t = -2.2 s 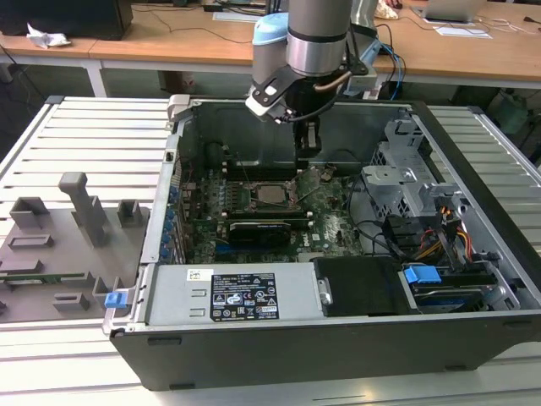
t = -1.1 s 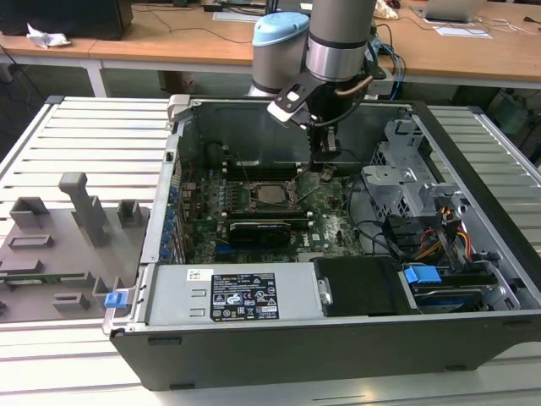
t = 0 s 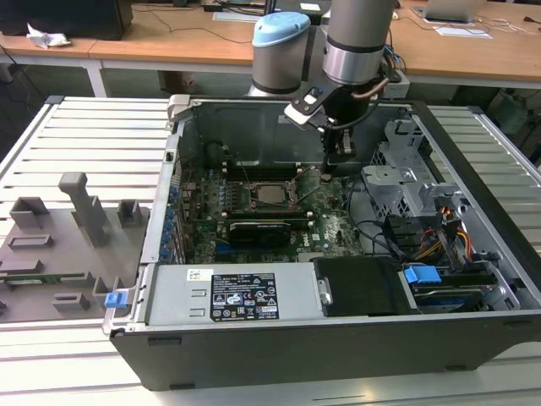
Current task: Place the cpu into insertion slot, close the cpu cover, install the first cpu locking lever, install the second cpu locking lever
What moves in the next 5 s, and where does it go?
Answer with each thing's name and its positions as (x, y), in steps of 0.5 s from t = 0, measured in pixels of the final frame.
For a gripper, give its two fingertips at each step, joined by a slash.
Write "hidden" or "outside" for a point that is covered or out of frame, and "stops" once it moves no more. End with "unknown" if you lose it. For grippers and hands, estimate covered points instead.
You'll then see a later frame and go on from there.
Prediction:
first metal CPU locking lever: (309, 195) (309, 195) (309, 195) (307, 194) (305, 193) (303, 192) (289, 187) (281, 194) (280, 195) stops
gripper: (329, 173)/(329, 173) (329, 177)/(329, 177) (326, 178)/(326, 178) (321, 179)/(320, 178) (318, 179)/(318, 178) (314, 179)/(314, 178) (301, 179)/(301, 179) (289, 180)/(289, 180) (281, 185)/(281, 184) (272, 189)/(272, 189) (269, 191)/(269, 191)

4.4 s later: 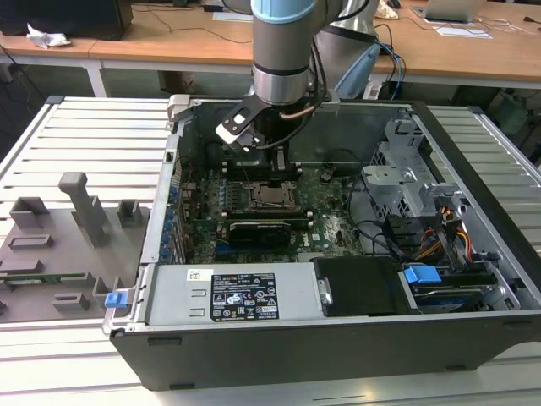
gripper: (273, 188)/(273, 188) (269, 191)/(269, 191) (267, 192)/(267, 192) (264, 194)/(264, 194) (263, 196)/(263, 195) (264, 192)/(264, 192) (267, 192)/(266, 191) (268, 192)/(268, 191) (271, 192)/(271, 191) (271, 189)/(271, 189) (272, 184)/(272, 184)

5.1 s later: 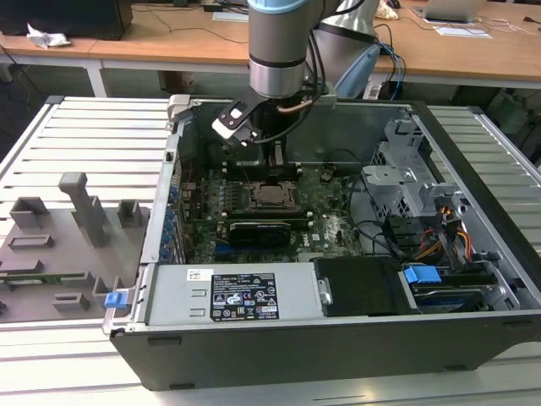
gripper: (272, 183)/(272, 183) (272, 178)/(272, 178) (273, 173)/(273, 173) (273, 169)/(273, 169) (273, 167)/(273, 167) (273, 166)/(273, 166) stops

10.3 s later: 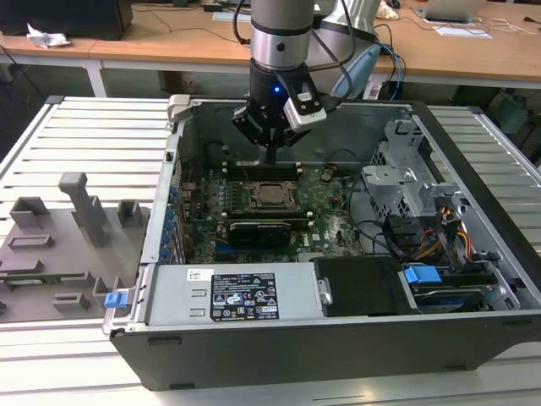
second metal CPU locking lever: (245, 173) (245, 173) (245, 173) (245, 173) (245, 173) (245, 173) (245, 173) (250, 173) (256, 174) (261, 174) (267, 175)
gripper: (271, 163)/(270, 163) (270, 163)/(270, 163) (263, 164)/(263, 164) (253, 164)/(253, 164) (242, 164)/(241, 164) (235, 165)/(234, 165) (232, 163)/(232, 163) (232, 161)/(232, 161) (237, 162)/(236, 162) (246, 163)/(245, 163) (257, 164)/(257, 164)

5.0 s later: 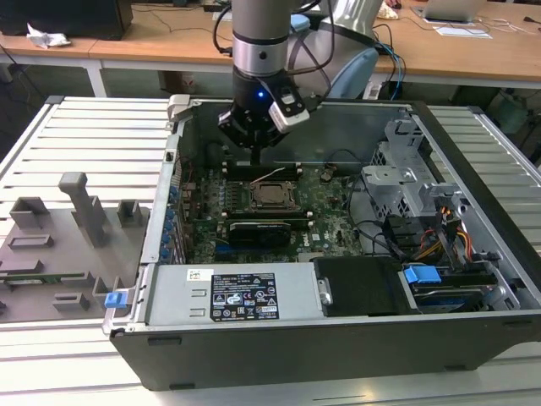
gripper: (257, 164)/(257, 164) (263, 165)/(262, 165) (263, 165)/(262, 165) (264, 168)/(264, 168) (266, 170)/(266, 170) (269, 172)/(268, 172) (271, 172)/(270, 172) (272, 172)/(272, 172) (274, 173)/(274, 173) stops

